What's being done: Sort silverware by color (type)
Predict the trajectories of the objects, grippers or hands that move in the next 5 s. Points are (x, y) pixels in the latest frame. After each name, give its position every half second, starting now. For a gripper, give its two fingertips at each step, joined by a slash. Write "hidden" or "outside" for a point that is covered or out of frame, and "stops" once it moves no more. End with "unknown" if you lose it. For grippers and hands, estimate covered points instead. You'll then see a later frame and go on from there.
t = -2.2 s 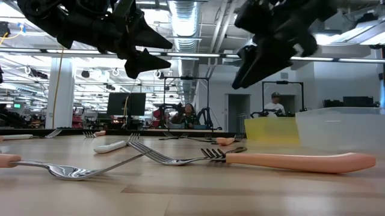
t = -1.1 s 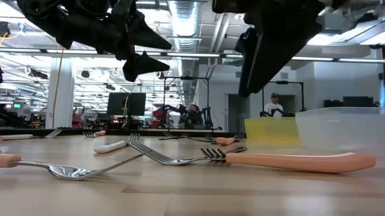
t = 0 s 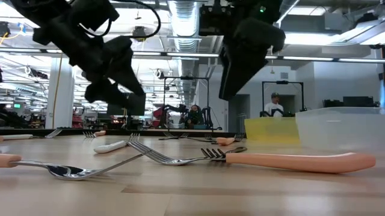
robot's left gripper: (131, 108)/(141, 96) (127, 110)/(136, 105) (137, 117)/(138, 115) (135, 118)/(133, 112) (136, 116)/(134, 111) (137, 114)/(132, 109) (134, 109)/(129, 103) (139, 123)/(135, 119) (143, 137)/(138, 132) (141, 145)/(138, 141) (138, 147)/(138, 147)
robot's right gripper: (227, 98)/(223, 97) (235, 96)/(231, 94) (235, 96)/(231, 94) (234, 96)/(230, 94) (234, 96)/(230, 94) (232, 95)/(229, 94) (228, 94)/(225, 93) stops

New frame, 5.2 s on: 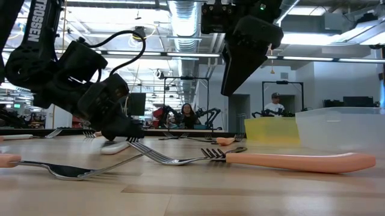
white-handled fork: (119, 146) (134, 134) (150, 108) (158, 70) (163, 46) (164, 45) (165, 47) (167, 52) (208, 62) (275, 76) (342, 90)
robot's left gripper: (141, 142)/(141, 141) (151, 109)/(151, 109) (154, 70)/(154, 70) (160, 18)/(160, 18) (165, 11)/(165, 11) (165, 4)/(165, 4) (165, 5)/(165, 5) (165, 6)/(165, 6) (164, 19)/(163, 12) (158, 34)/(159, 26) (155, 43)/(156, 33)
robot's right gripper: (227, 93)/(225, 92) (214, 89)/(218, 88) (183, 21)/(190, 31) (196, 2)/(199, 18) (180, 10)/(185, 26) (165, 10)/(173, 28) (152, 17)/(161, 33) (160, 36)/(160, 36) (172, 30)/(172, 30) (260, 46)/(260, 46) (325, 86)/(325, 86)

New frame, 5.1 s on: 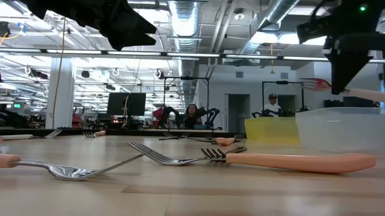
white-handled fork: (355, 92) (359, 109) (360, 111) hidden hidden hidden hidden hidden hidden hidden hidden
robot's left gripper: (155, 43)/(156, 33) (155, 42)/(156, 32) (155, 42)/(156, 32) (155, 42)/(156, 32) (155, 43)/(157, 30) (155, 43)/(157, 28) (155, 43)/(156, 27) (136, 81)/(142, 72) (107, 99)/(118, 100) (100, 103)/(111, 106) (97, 105)/(107, 109)
robot's right gripper: (333, 92)/(333, 92) (345, 112)/(345, 112) (350, 116)/(350, 116) (352, 117)/(350, 116) (333, 94)/(331, 95) (298, 18)/(295, 25) outside outside outside outside outside/(299, 1)

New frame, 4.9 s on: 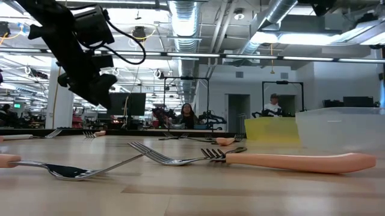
peach-handled fork: (96, 134) (96, 134) (96, 134) (96, 134) (97, 132) (100, 129) (113, 129) (126, 133) stops
robot's left gripper: (97, 104)/(108, 108) (93, 111)/(104, 116) (88, 129)/(96, 138) (84, 130)/(91, 140) (81, 132)/(86, 141) (79, 138)/(79, 139) (97, 131)/(97, 131) (124, 95)/(124, 95) (118, 93)/(120, 93) (115, 99)/(125, 100) (106, 109)/(120, 110)
robot's right gripper: outside outside/(301, 4) outside/(301, 4) outside/(301, 5) outside/(301, 5) outside/(301, 6) (304, 0)/(300, 6) (304, 0)/(300, 6) (300, 8)/(297, 14) (299, 11)/(296, 16) (299, 11)/(295, 17)

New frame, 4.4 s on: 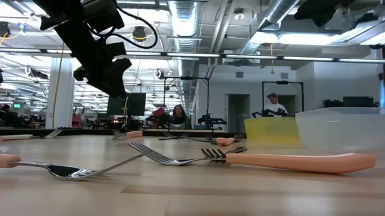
peach-handled fork: (129, 134) (129, 134) (129, 134) (130, 134) (134, 128) (146, 99) (153, 82) hidden hidden (131, 4) (137, 7)
robot's left gripper: (117, 97)/(125, 97) (106, 109)/(119, 110) (112, 121)/(126, 123) (108, 141)/(120, 144) (116, 141)/(116, 141) (132, 123)/(132, 123) (156, 51)/(156, 51) (156, 4)/(156, 4) outside outside outside
robot's right gripper: (299, 11)/(296, 16) (299, 11)/(295, 17) (299, 11)/(295, 17) (299, 11)/(295, 17) (299, 11)/(295, 17) (299, 11)/(295, 17) (276, 8)/(274, 12) outside outside outside outside/(181, 0)

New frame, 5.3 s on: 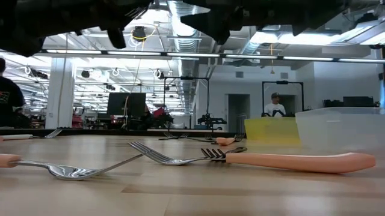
peach-handled fork: (147, 5) (165, 12) (172, 14) (178, 16) (185, 25) (206, 23) (244, 65) (275, 94) (283, 110) hidden hidden
robot's left gripper: outside (173, 9)/(173, 9) (182, 19)/(182, 19) (182, 22)/(182, 22) (181, 46)/(184, 36) (174, 50)/(180, 40) (165, 65)/(174, 57) (165, 66)/(174, 59) (165, 67)/(174, 60) (165, 68)/(173, 60) (163, 72)/(172, 65)
robot's right gripper: (184, 0)/(183, 21) outside/(183, 18) outside/(176, 6) (176, 2)/(176, 4) (178, 21)/(179, 23) (195, 36)/(196, 37) (244, 79)/(245, 79) (280, 104)/(281, 103) (293, 121)/(294, 120) (293, 130)/(293, 128) (275, 118)/(276, 115)

